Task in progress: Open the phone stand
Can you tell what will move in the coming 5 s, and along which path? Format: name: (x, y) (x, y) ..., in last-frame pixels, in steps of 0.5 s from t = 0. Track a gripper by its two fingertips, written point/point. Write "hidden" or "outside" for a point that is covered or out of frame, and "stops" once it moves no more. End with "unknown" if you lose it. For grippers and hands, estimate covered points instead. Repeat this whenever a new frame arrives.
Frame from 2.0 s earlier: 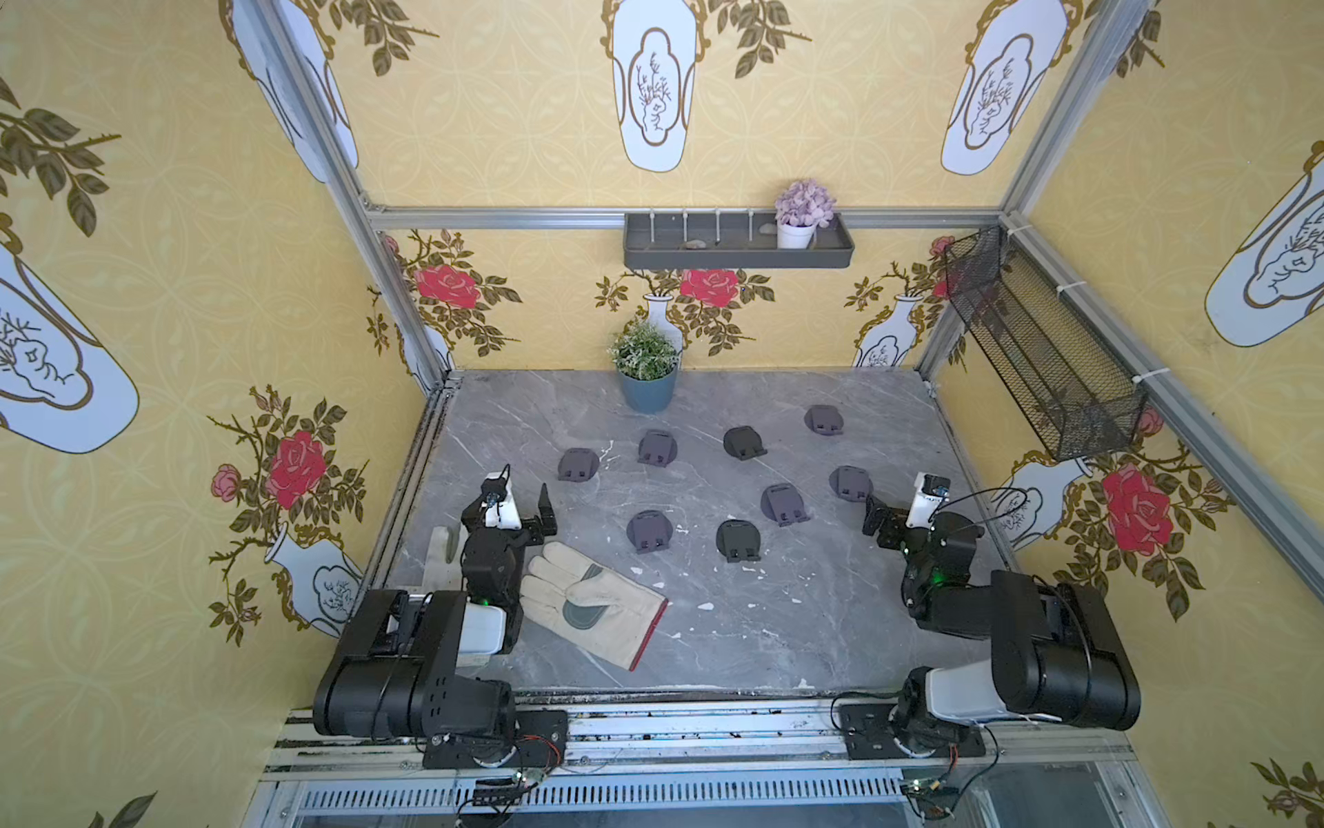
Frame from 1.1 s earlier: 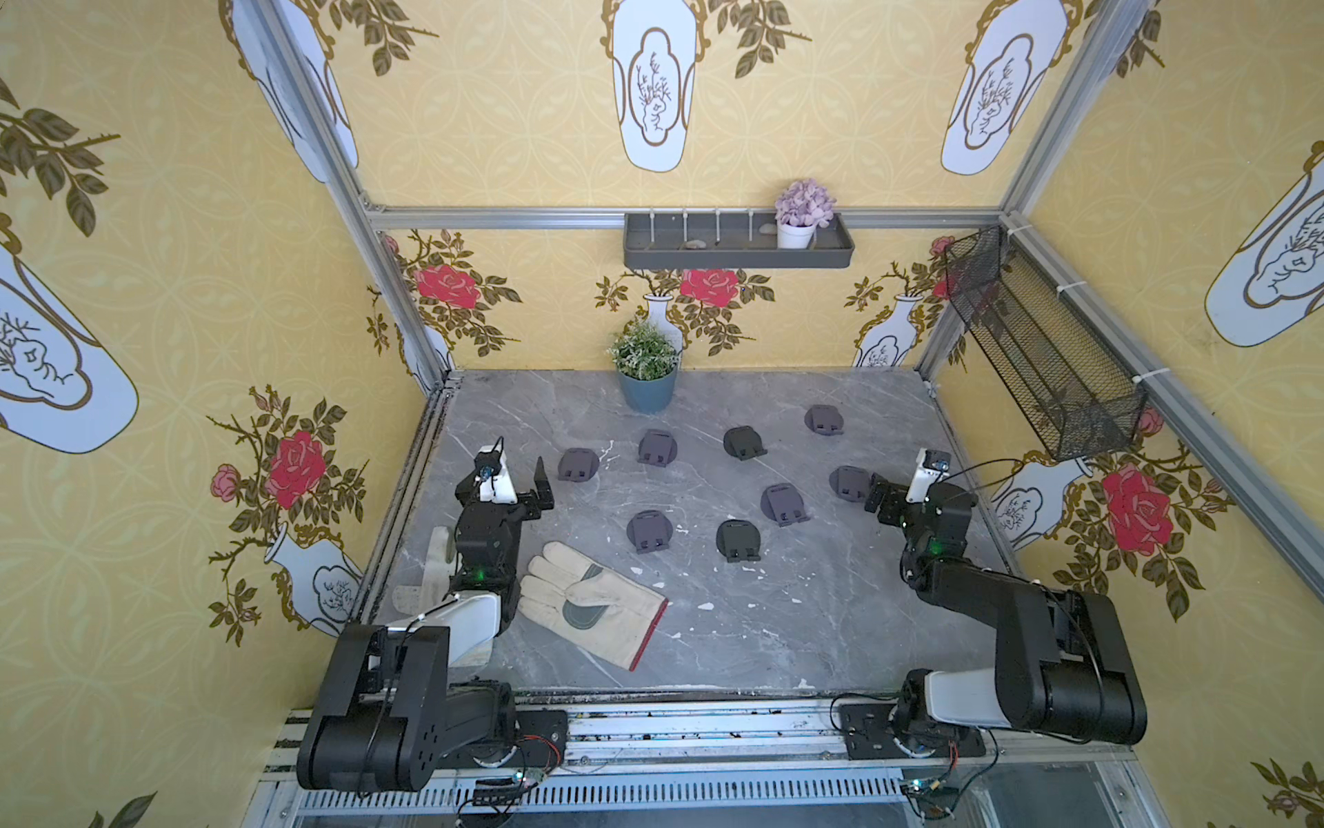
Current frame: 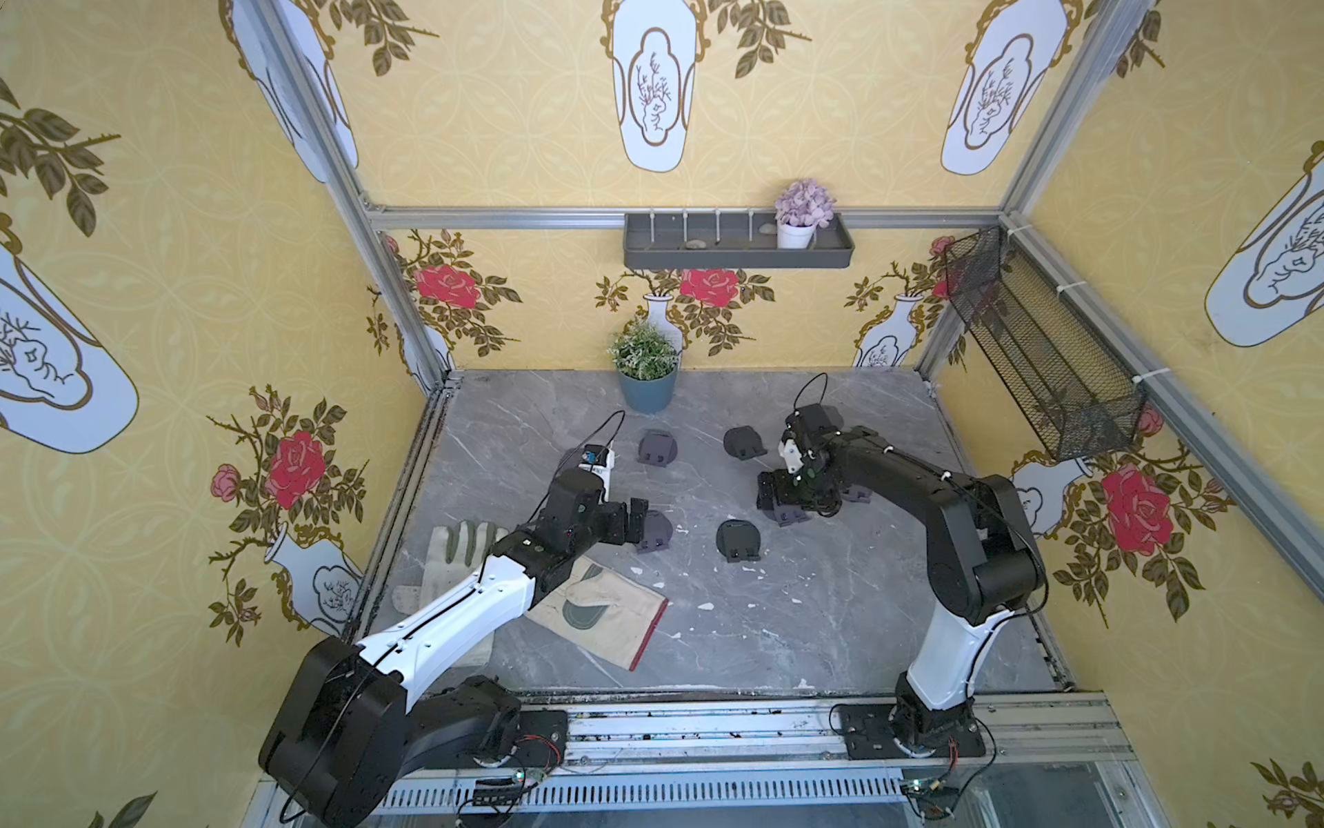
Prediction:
purple folding phone stand: (784, 503) (784, 503) (786, 507) (786, 507) (776, 492) (746, 484) (727, 479) (718, 474) (709, 474) (694, 477) (681, 473)
robot's left gripper: (596, 496)/(646, 503) (609, 507)/(657, 513) (620, 499)/(668, 508) (631, 491)/(678, 500) (651, 487)/(694, 498) (686, 486)/(709, 492) (695, 480)/(711, 481) (704, 480)/(714, 480) (708, 481)/(709, 481) (686, 488)/(687, 489) (662, 480)/(663, 481)
robot's right gripper: (760, 505)/(806, 507) (769, 518)/(813, 513) (774, 521)/(807, 515) (777, 521)/(804, 517) (769, 505)/(797, 505) (735, 494)/(761, 494) (716, 495)/(742, 492) (710, 492)/(736, 486) (707, 493)/(733, 486) (695, 503)/(720, 498) (682, 496)/(706, 492)

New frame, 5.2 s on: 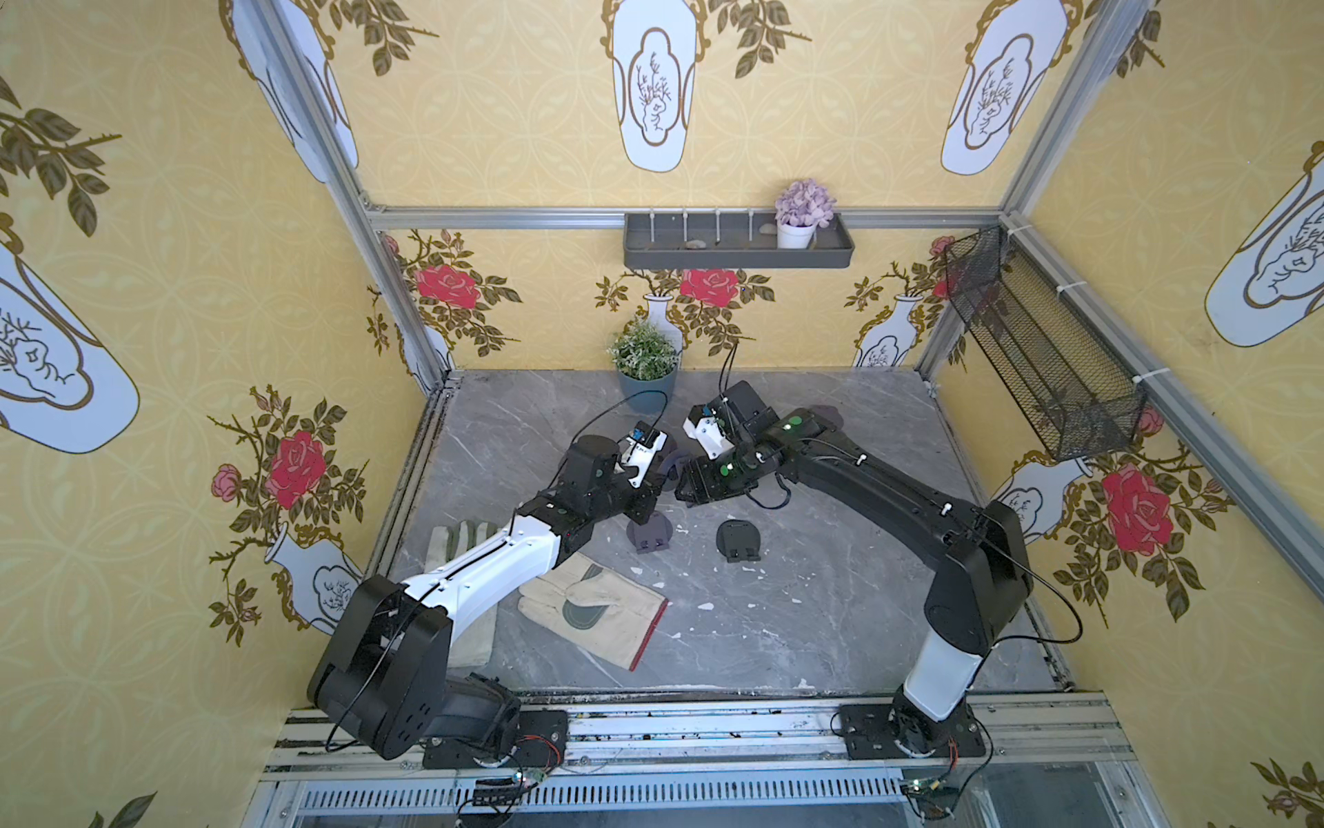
purple folding phone stand: (676, 472) (673, 478) (675, 485) (686, 493) (696, 499) (699, 497) (703, 488) (708, 481) (705, 482) (700, 484) (681, 480)
robot's left gripper: (660, 477)/(661, 478) (657, 480)/(658, 480) (660, 486)/(661, 486) (669, 499)/(670, 499) (675, 503)/(675, 504) (676, 500)/(677, 501) (682, 497)/(683, 498) (687, 496)/(688, 495) (683, 494)/(684, 494) (680, 493)/(680, 493) (659, 488)/(660, 488)
robot's right gripper: (679, 496)/(705, 490) (670, 503)/(713, 494) (683, 497)/(727, 490) (681, 482)/(723, 478) (674, 481)/(711, 477) (681, 484)/(702, 482) (686, 476)/(712, 473) (689, 470)/(718, 464) (689, 470)/(719, 463) (689, 478)/(719, 471) (671, 481)/(721, 472)

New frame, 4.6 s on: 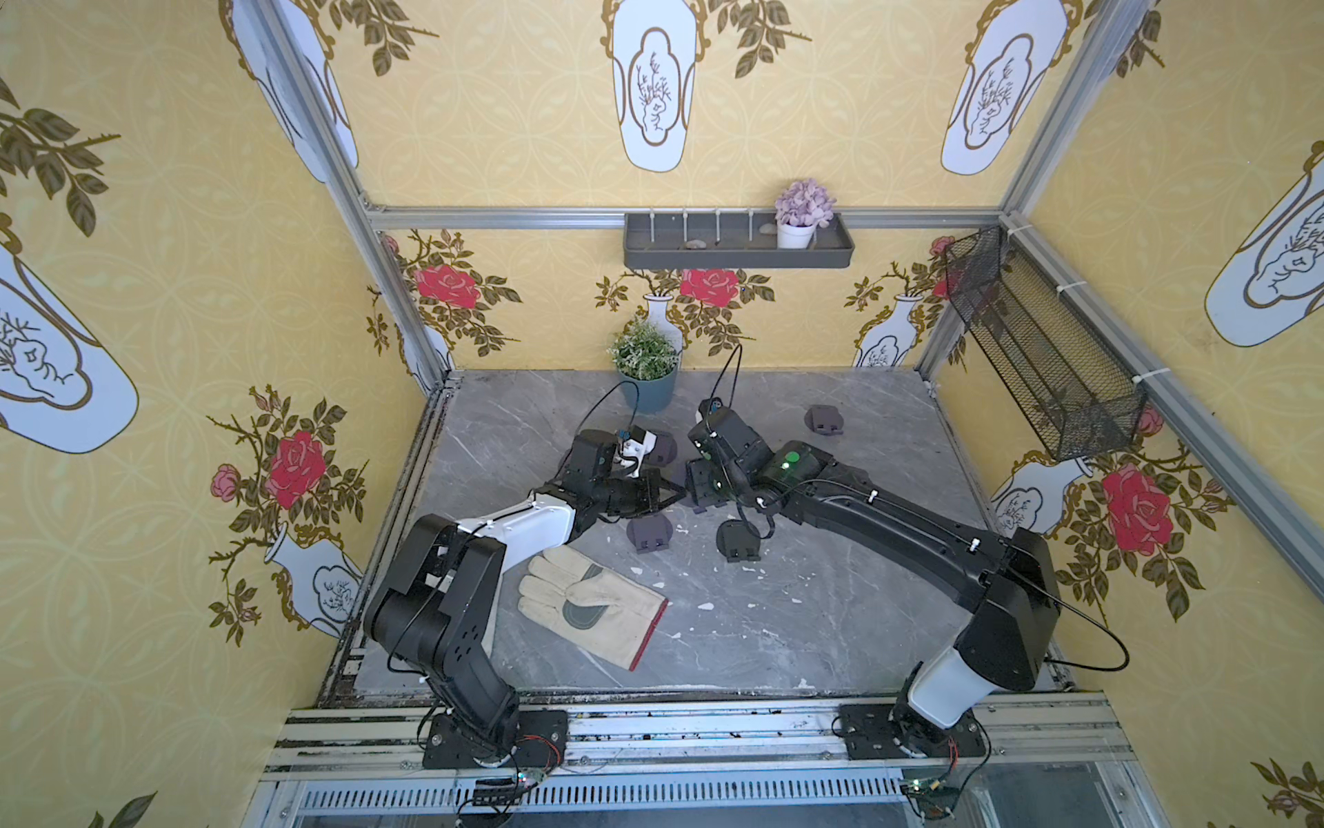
purple folding phone stand: (699, 484) (676, 479) (678, 478) (683, 475) (686, 474) (723, 473) (767, 456) (803, 437) (794, 439) stops
robot's left gripper: (679, 493)/(680, 493) (658, 487)/(659, 487) (664, 490)/(664, 489) (675, 490)/(675, 490) (676, 486)/(677, 485) (653, 484)/(682, 472) (646, 502)/(677, 490) stops
robot's right gripper: (688, 478)/(719, 471) (670, 481)/(719, 473) (676, 467)/(721, 464) (673, 467)/(710, 464) (678, 463)/(704, 460) (713, 461)/(740, 461) (762, 446)/(790, 447) (790, 424)/(817, 425) (783, 430)/(809, 431) (770, 436)/(807, 436) (767, 413)/(811, 416)

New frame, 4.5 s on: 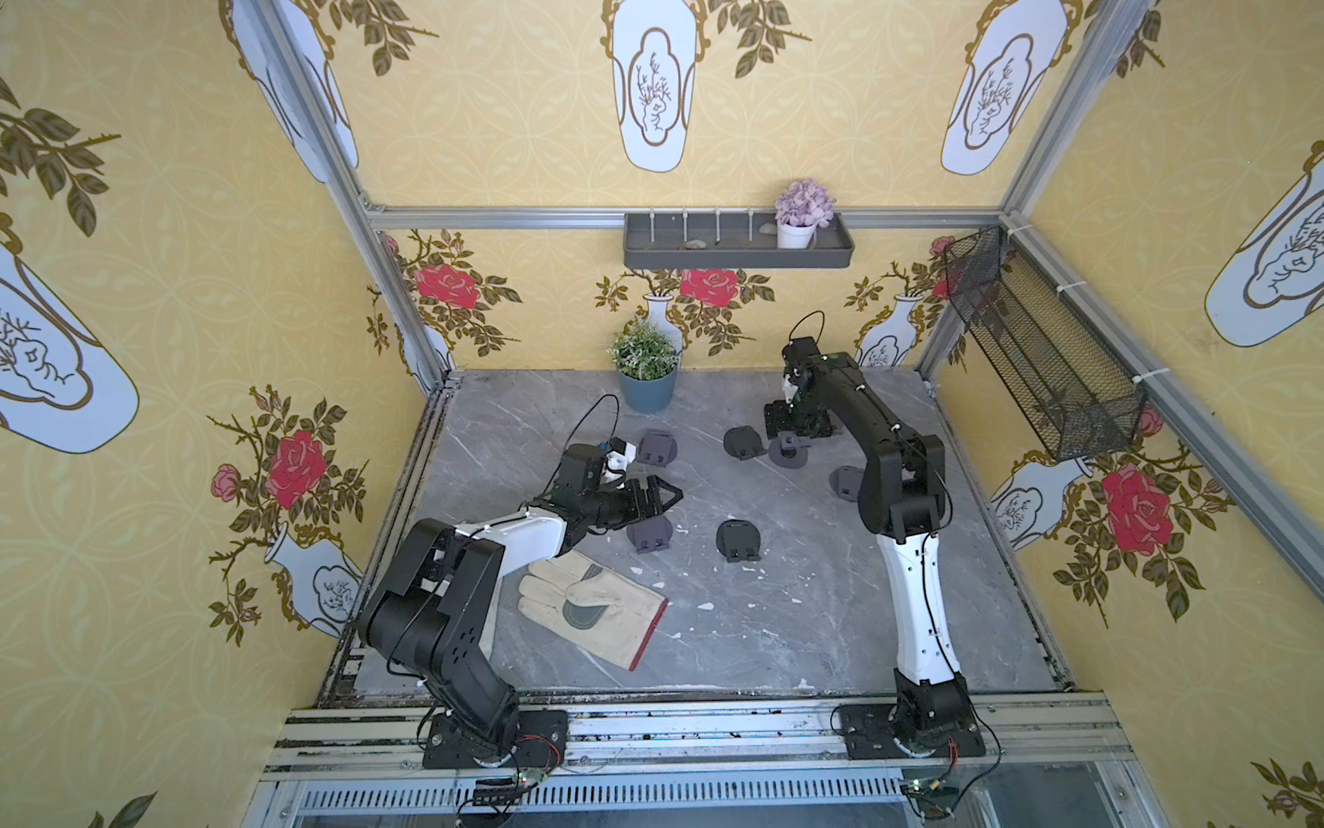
purple folding phone stand: (823, 420) (823, 420) (823, 420) (823, 420) (823, 420) (823, 420) (824, 420) (830, 419) (844, 411) (808, 423) (760, 442)
robot's left gripper: (650, 507)/(682, 495) (651, 506)/(682, 494) (652, 504)/(683, 493) (655, 503)/(686, 492) (659, 499)/(690, 487) (661, 502)/(691, 490) (662, 503)/(692, 490) (663, 500)/(693, 487) (664, 484)/(695, 473) (664, 470)/(695, 462) (670, 470)/(699, 462)
robot's right gripper: (770, 436)/(807, 436) (767, 413)/(811, 416) (796, 388)/(840, 398) (817, 407)/(861, 417) (814, 417)/(854, 424) (810, 422)/(838, 425) (811, 422)/(840, 426) (818, 424)/(842, 428) (833, 409)/(858, 415) (818, 409)/(846, 414) (751, 451)/(779, 451)

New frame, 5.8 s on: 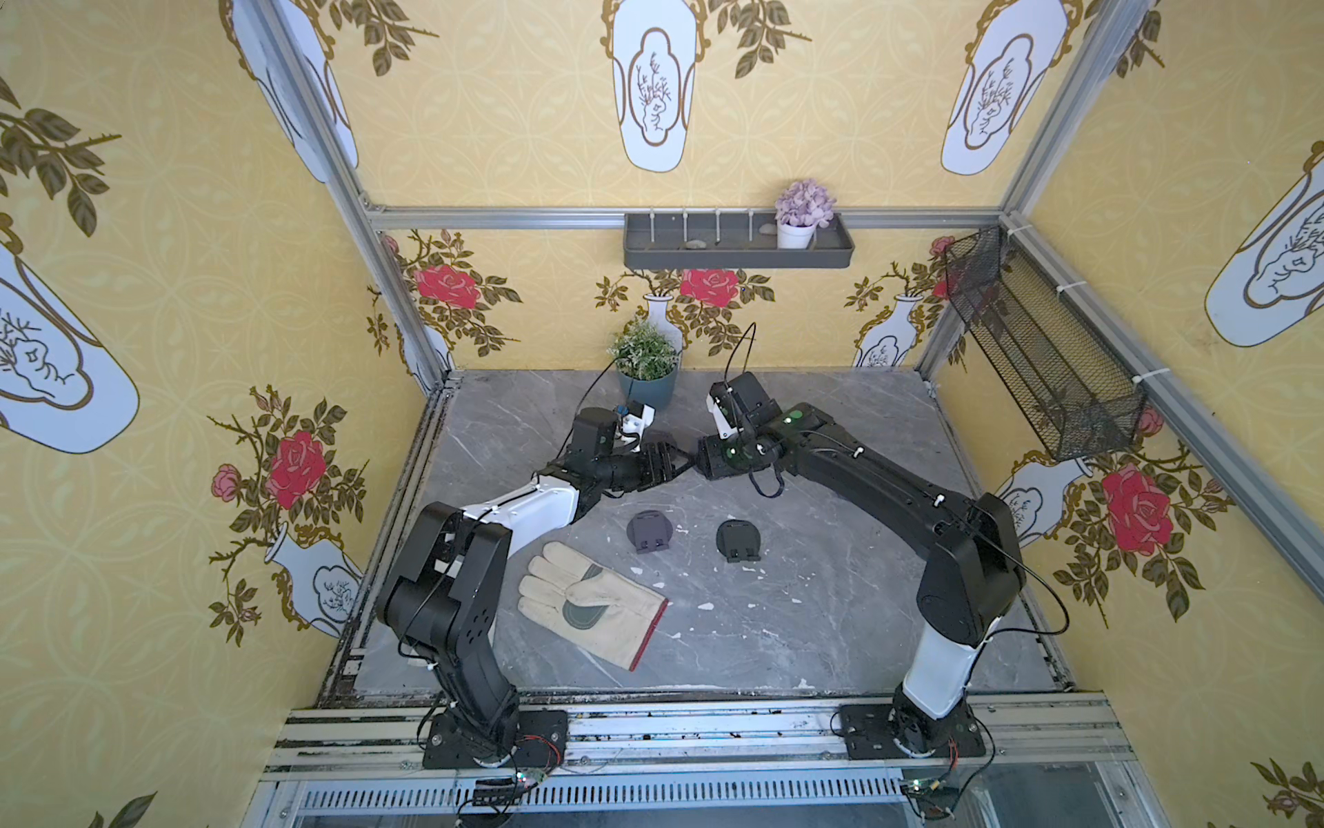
purple folding phone stand: (708, 460) (700, 464) (690, 466) (675, 466) (660, 466) (662, 470) (667, 474) (672, 478) (676, 482) (681, 474) (673, 464)
robot's left gripper: (677, 468)/(696, 461) (679, 468)/(695, 460) (685, 466)/(687, 465) (664, 464)/(665, 464) (642, 462)/(643, 463) (645, 468)/(646, 468) (655, 479)/(656, 480) (657, 477)/(658, 477) (658, 477)/(659, 477) (659, 470)/(660, 470) (654, 460)/(654, 459)
robot's right gripper: (699, 463)/(726, 458) (692, 472)/(719, 464) (683, 473)/(710, 465) (670, 473)/(696, 467) (657, 472)/(681, 465) (653, 475)/(685, 467) (664, 453)/(702, 448) (662, 475)/(696, 467) (661, 475)/(685, 469) (666, 461)/(688, 455) (664, 446)/(689, 438)

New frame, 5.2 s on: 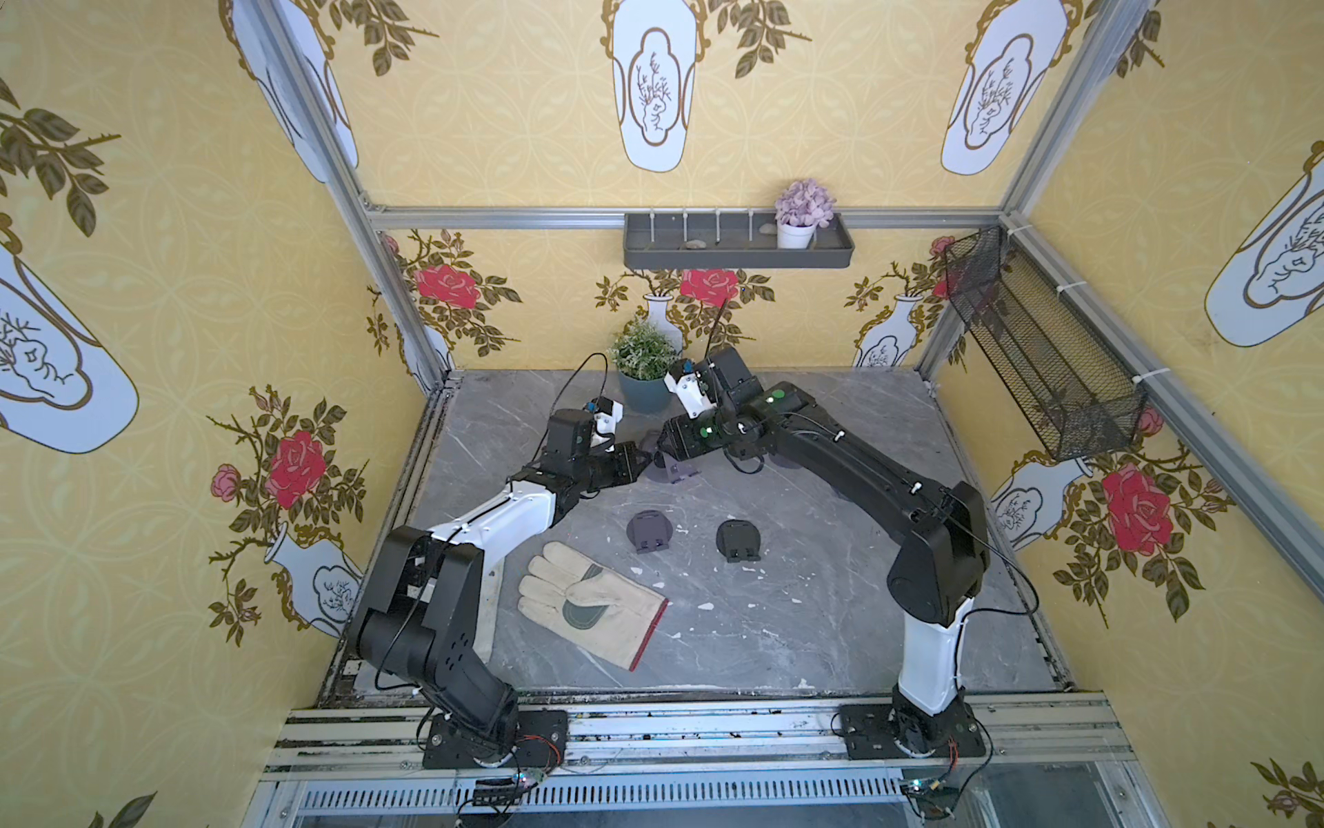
purple folding phone stand: (670, 460) (656, 464) (656, 471) (660, 472) (665, 465) (680, 452) (717, 415) (775, 391) (836, 390) (842, 408) (835, 428)
robot's left gripper: (645, 458)/(646, 458) (629, 462)/(630, 462) (637, 469)/(638, 468) (640, 469)/(641, 469) (641, 465)/(642, 465) (615, 455)/(646, 445) (608, 464)/(641, 455) (609, 465)/(642, 455) (624, 462)/(657, 453) (649, 457)/(682, 450) (663, 460)/(697, 453)
robot's right gripper: (663, 444)/(688, 435) (655, 453)/(697, 440) (651, 456)/(691, 445) (650, 458)/(685, 450) (654, 456)/(676, 450) (668, 449)/(691, 444) (709, 410)/(734, 407) (766, 384)/(793, 384) (832, 374)/(860, 377) (840, 397)/(867, 402) (826, 420)/(851, 425)

